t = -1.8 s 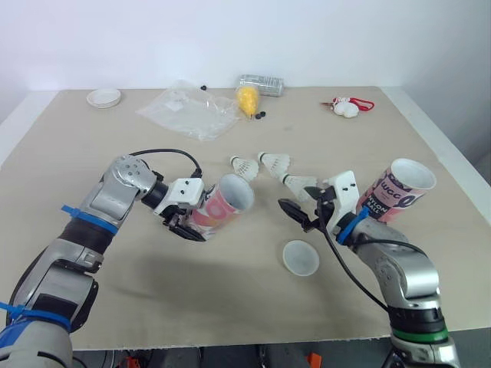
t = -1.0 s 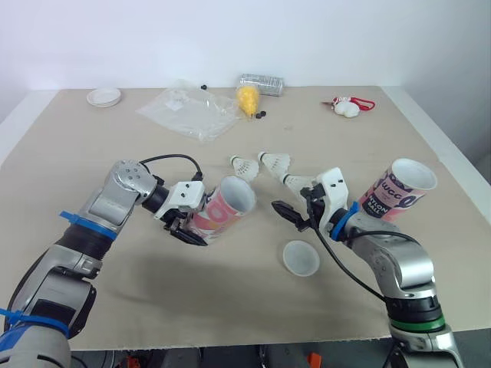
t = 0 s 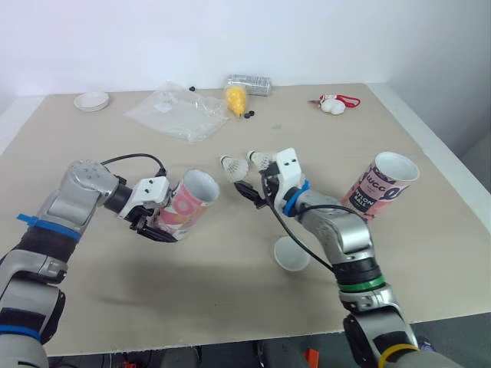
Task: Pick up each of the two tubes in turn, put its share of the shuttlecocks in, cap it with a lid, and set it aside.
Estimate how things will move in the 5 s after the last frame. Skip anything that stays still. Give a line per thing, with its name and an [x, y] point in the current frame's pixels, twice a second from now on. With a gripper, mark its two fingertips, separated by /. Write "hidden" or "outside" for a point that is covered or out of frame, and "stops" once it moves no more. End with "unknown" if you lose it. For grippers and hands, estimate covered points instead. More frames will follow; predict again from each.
pink patterned tube: [186, 205] [182, 204] [178, 203] [177, 203] [178, 202] [180, 201] [182, 201] [188, 201] [189, 199] [193, 198] [206, 196]
white shuttlecock: [234, 167] hidden hidden [208, 161] [213, 167] [224, 174] [234, 186] [241, 192] [243, 192] [246, 185] [250, 145]
left gripper: [177, 241]/[185, 206] [175, 240]/[181, 206] [172, 240]/[178, 206] [172, 240]/[177, 205] [174, 239]/[179, 204] [176, 238]/[181, 203] [178, 237]/[183, 203] [182, 236]/[188, 202] [184, 235]/[190, 201] [187, 233]/[194, 200] [196, 232]/[206, 198]
right gripper: [234, 182]/[260, 171] [223, 177]/[244, 166] [212, 171]/[229, 161] [211, 169]/[222, 160] [217, 172]/[229, 165] [225, 180]/[239, 173] [237, 195]/[251, 188] [243, 203]/[258, 193] [238, 200]/[252, 194] [237, 193]/[250, 187] [247, 163]/[264, 151]

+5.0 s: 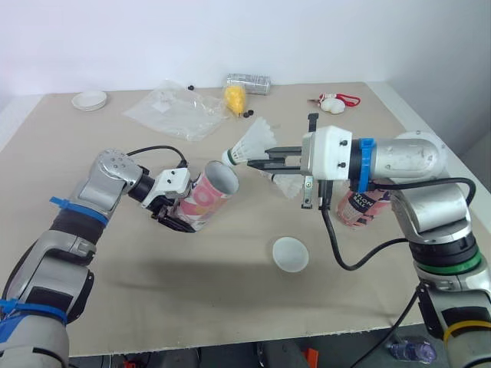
pink patterned tube: [206, 196] [211, 196] [213, 192] [216, 189] [216, 189] [216, 189] [217, 190] [217, 191] [216, 191] [208, 191] [200, 192]
white shuttlecock: [250, 145] [241, 163] hidden hidden hidden hidden hidden hidden hidden hidden hidden
white shuttlecock: [287, 182] hidden [289, 182] [288, 182] [288, 182] [285, 180] [274, 172] [263, 163] [254, 156] hidden hidden
left gripper: [196, 232]/[206, 198] [201, 231]/[211, 197] [203, 227]/[213, 195] [204, 223]/[215, 191] [204, 224]/[215, 191] [204, 224]/[215, 191] [205, 224]/[216, 192] [206, 225]/[217, 192] [206, 225]/[216, 192] [199, 226]/[209, 193] [192, 226]/[201, 193]
right gripper: [247, 163]/[264, 151] [240, 182]/[251, 163] [252, 187]/[260, 142] [271, 185]/[298, 171] [269, 189]/[294, 178] [266, 190]/[289, 182] [264, 184]/[283, 175] [261, 178]/[276, 167] [258, 172]/[271, 161] [250, 169]/[268, 159] [242, 167]/[264, 157]

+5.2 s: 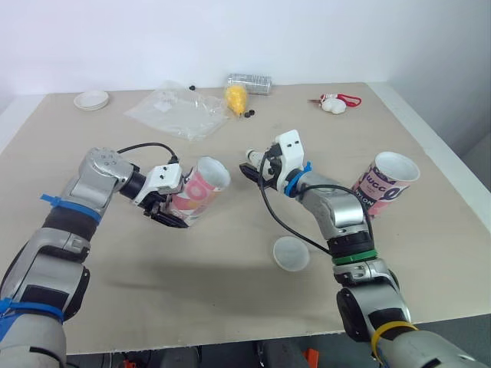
pink patterned tube: [197, 192] [197, 192] [196, 193] [197, 193] [197, 194] [196, 195] [205, 192] [214, 191] [217, 192] [219, 193] [223, 194]
white shuttlecock: [263, 162] [261, 162] [259, 162] [258, 161] [256, 160] [257, 157] [262, 148] [258, 148] [240, 166] [232, 177] hidden
left gripper: [189, 226]/[198, 193] [189, 227]/[198, 194] [189, 228]/[198, 195] [189, 228]/[198, 195] [189, 229]/[198, 195] [189, 230]/[197, 196] [197, 228]/[206, 195] [206, 227]/[215, 194] [208, 228]/[217, 195] [209, 228]/[219, 195] [213, 228]/[223, 195]
right gripper: [239, 166]/[263, 156] [242, 160]/[265, 153] [244, 154]/[267, 149] [234, 173]/[257, 162] [228, 169]/[251, 157] [244, 163]/[253, 155] [259, 159]/[273, 148] [259, 164]/[278, 150] [249, 180]/[257, 151] [243, 191]/[239, 150] [224, 194]/[224, 179]

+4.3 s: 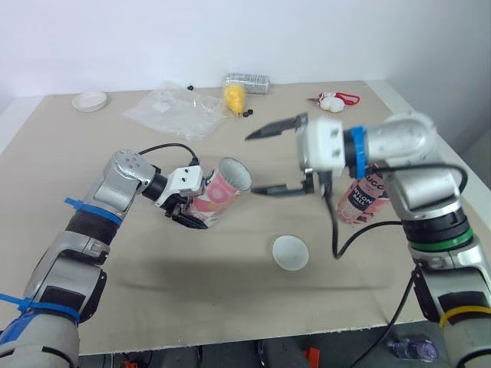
pink patterned tube: [218, 192] [222, 193] [225, 194] [226, 194] [229, 193] [236, 188] [236, 195] [240, 194] [245, 194] [248, 204] [248, 205]
white shuttlecock: [232, 177] hidden hidden hidden [242, 179] [242, 170] [237, 177] [242, 176] [245, 176] [249, 187] [249, 189]
white round lid: [291, 253] [291, 253] [291, 253] [291, 253] [292, 254] [292, 254] [293, 251] [293, 251] [295, 251] [296, 253] [290, 233]
left gripper: [208, 228]/[218, 195] [211, 228]/[221, 195] [214, 228]/[224, 195] [215, 228]/[225, 195] [218, 228]/[228, 195] [240, 221]/[232, 192] [249, 225]/[234, 197] [255, 224]/[239, 196] [259, 225]/[243, 197] [260, 236]/[245, 206] [259, 237]/[245, 207]
right gripper: [250, 190]/[245, 139] [232, 193]/[230, 168] [216, 196]/[217, 192] [226, 185]/[226, 181] [249, 165]/[247, 160] [282, 143]/[282, 138] [284, 211]/[285, 206] [289, 247]/[294, 217] [292, 245]/[295, 228] [293, 242]/[295, 237] [286, 220]/[287, 214]

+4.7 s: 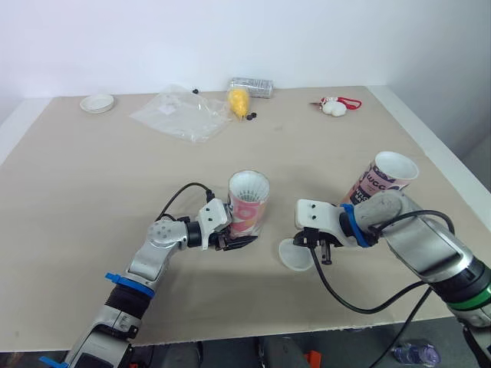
white round lid: [296, 254] [286, 219] [276, 183] [265, 172] [255, 178] [253, 180] [253, 183] [252, 183] stops
right gripper: [293, 243]/[295, 238] [281, 205]/[282, 199] [269, 167]/[270, 160] [259, 156]/[259, 149] [248, 163]/[248, 157] [249, 172]/[247, 158] [253, 180]/[248, 157] [248, 162]/[249, 156] [243, 186]/[243, 181] [244, 188]/[244, 183] [275, 180]/[278, 165]

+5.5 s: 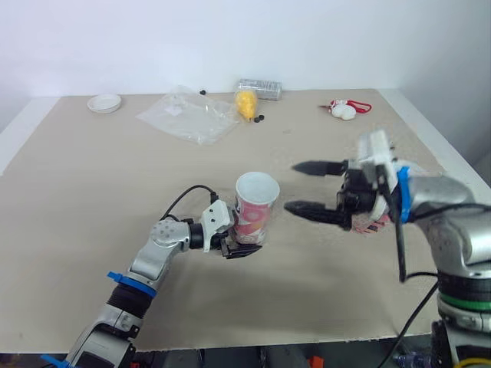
pink patterned tube: [254, 209] [254, 209] [253, 209] [250, 212] [241, 214] [237, 213] [236, 213] [236, 213] [242, 212] [315, 189] [319, 193]
white round lid: [257, 188] [257, 188] [256, 188] [252, 191] [243, 192] [238, 193] [237, 193] [237, 193] [242, 192] [325, 165] [331, 171]
left gripper: [262, 246]/[252, 213] [242, 246]/[234, 213] [239, 251]/[229, 217] [235, 256]/[224, 222] [234, 258]/[221, 224] [232, 257]/[219, 223] [232, 253]/[219, 219] [232, 251]/[219, 219] [234, 252]/[222, 219] [243, 252]/[232, 218] [243, 251]/[233, 216]
right gripper: [284, 205]/[292, 167] [270, 247]/[278, 215] [255, 246]/[265, 215] [241, 248]/[254, 217] [231, 250]/[244, 218] [226, 249]/[240, 217] [226, 249]/[239, 217] [226, 248]/[239, 217] [229, 246]/[244, 216] [287, 214]/[318, 198] [288, 219]/[319, 202]

